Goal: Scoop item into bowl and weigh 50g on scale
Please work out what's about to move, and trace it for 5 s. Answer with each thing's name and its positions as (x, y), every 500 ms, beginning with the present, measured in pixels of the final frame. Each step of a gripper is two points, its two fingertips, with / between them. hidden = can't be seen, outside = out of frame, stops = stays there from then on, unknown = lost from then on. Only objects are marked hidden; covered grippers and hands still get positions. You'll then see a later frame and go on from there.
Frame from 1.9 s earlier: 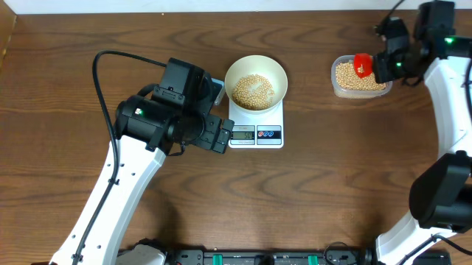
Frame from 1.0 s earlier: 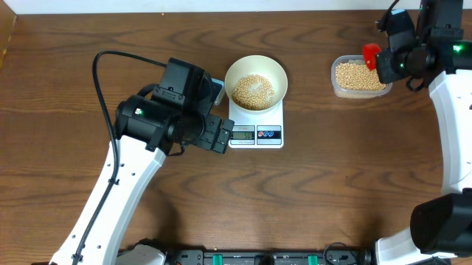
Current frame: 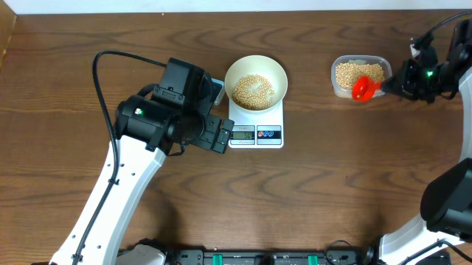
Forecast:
red measuring scoop: (367, 88) (363, 104) (368, 117) (373, 121) (381, 126) (392, 134) (379, 127) (389, 125) (395, 126) stops
robot's right gripper: (384, 86)/(384, 86) (379, 101)/(379, 101) (377, 115)/(378, 115) (376, 115)/(386, 120) (376, 116)/(404, 129) (388, 131)/(422, 142) (375, 113)/(403, 126) (390, 100)/(422, 110) (405, 69)/(439, 79) (432, 40)/outside (429, 50)/(471, 63)

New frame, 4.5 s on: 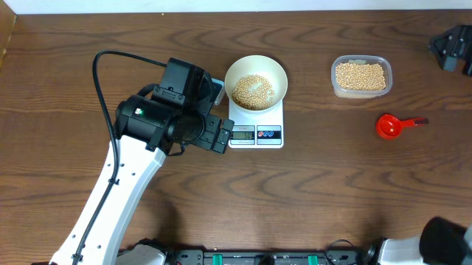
robot's left gripper: (193, 121)/(229, 135) (193, 121)/(229, 135) (193, 121)/(229, 135) (193, 122)/(229, 136) (193, 122)/(229, 136) (193, 122)/(229, 136) (193, 122)/(229, 136) (193, 122)/(229, 136) (193, 122)/(229, 136) (181, 104)/(220, 118) (88, 87)/(142, 87)
robot's right gripper: (432, 40)/outside (429, 50)/(471, 63) (425, 44)/outside (410, 102)/(458, 114) (374, 135)/(416, 140) (361, 146)/(400, 150) stops

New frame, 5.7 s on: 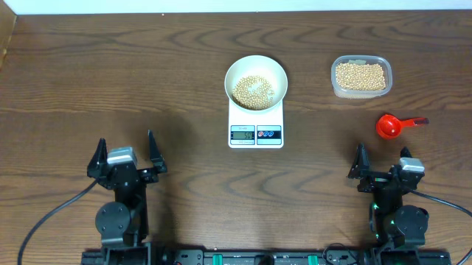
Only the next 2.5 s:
robot's left gripper: (105, 138)/(149, 132) (112, 151)/(153, 144) (116, 153)/(156, 147) stops

